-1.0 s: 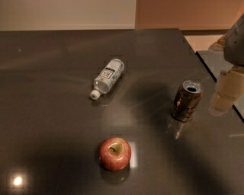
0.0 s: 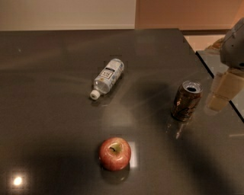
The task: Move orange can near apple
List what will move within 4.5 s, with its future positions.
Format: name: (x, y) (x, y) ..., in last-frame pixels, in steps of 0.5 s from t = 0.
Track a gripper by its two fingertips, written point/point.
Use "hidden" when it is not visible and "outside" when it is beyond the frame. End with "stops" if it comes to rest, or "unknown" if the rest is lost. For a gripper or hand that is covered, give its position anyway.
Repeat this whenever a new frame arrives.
orange-brown soda can: (187, 101) (187, 101) (187, 101) (186, 101) (185, 101) (176, 103) (165, 110) (156, 117) (149, 120) (147, 122)
robot gripper: (204, 52)/(209, 113) (197, 59)/(202, 115) (192, 65)/(196, 118) (187, 75)/(190, 112) (183, 85)/(185, 107) (172, 86)/(177, 109) (158, 91)/(167, 115) (147, 98)/(159, 124) (139, 102)/(154, 130) (136, 104)/(152, 132)

